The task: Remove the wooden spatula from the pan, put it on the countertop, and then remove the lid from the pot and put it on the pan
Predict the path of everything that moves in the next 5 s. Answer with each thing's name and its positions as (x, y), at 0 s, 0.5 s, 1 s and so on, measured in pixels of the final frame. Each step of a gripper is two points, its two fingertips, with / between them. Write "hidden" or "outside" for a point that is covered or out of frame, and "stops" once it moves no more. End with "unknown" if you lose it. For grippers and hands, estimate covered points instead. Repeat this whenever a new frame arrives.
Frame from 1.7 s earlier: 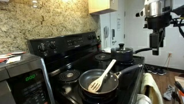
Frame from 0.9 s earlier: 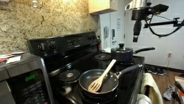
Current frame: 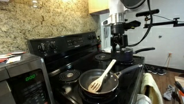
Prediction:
wooden slotted spatula: (101, 79) (101, 79) (101, 79) (102, 79) (103, 79) (103, 79) (103, 79) (103, 79) (102, 79) (103, 81) (105, 84)
gripper: (115, 53)/(122, 55) (115, 55)/(123, 57) (113, 61)/(124, 63) (110, 65)/(121, 66) (108, 63)/(119, 65) (106, 63)/(116, 65) (106, 65)/(116, 66) (109, 67)/(113, 67) (109, 66)/(113, 66) (107, 57)/(111, 57) (107, 65)/(112, 65)

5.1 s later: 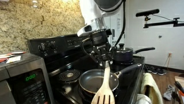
wooden slotted spatula: (105, 91) (93, 97) (86, 100) (88, 98) (88, 100) hidden hidden hidden hidden hidden hidden
gripper: (106, 70)/(111, 69) (104, 73)/(109, 72) (90, 85)/(96, 85) outside outside outside outside outside outside outside outside

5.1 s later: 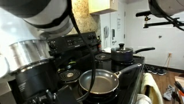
gripper: outside outside (105, 79)/(125, 77) (102, 77)/(118, 78) (100, 62)/(105, 65) (111, 57)/(111, 60) (123, 51)/(121, 54) (119, 49)/(115, 54) (118, 45)/(112, 49) (119, 37)/(112, 41) (127, 36)/(119, 40)

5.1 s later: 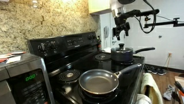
gripper: (127, 36)/(119, 40) (127, 37)/(119, 41) (128, 38)/(120, 40) (128, 39)/(121, 41) (127, 40)/(120, 42) (127, 43)/(121, 45) (125, 44)/(120, 45) (125, 46)/(121, 47) (125, 47)/(123, 48) (125, 48)/(123, 49) (125, 45)/(121, 47)

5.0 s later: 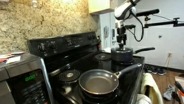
glass lid with black knob: (122, 49) (122, 49) (122, 49) (122, 49) (121, 48) (117, 47) (111, 47) (106, 49) (101, 51) (97, 54) (96, 58)
gripper: (125, 45)/(121, 47) (124, 44)/(119, 46) (123, 46)/(120, 47) (123, 46)/(120, 47) (122, 44)/(119, 45) (118, 42)/(116, 43) (112, 42)/(109, 43) (111, 43)/(108, 44) (101, 45)/(100, 47) (97, 47)/(97, 49) (98, 49)/(98, 51)

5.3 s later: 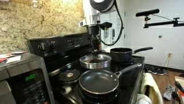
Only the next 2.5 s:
glass lid with black knob: (95, 60) (95, 66) (95, 72) (99, 77) (98, 80) (97, 80)
gripper: (94, 53)/(96, 55) (90, 58)/(93, 60) (92, 62)/(96, 65) (96, 66)/(100, 69) (95, 69)/(99, 73) (93, 68)/(98, 73)

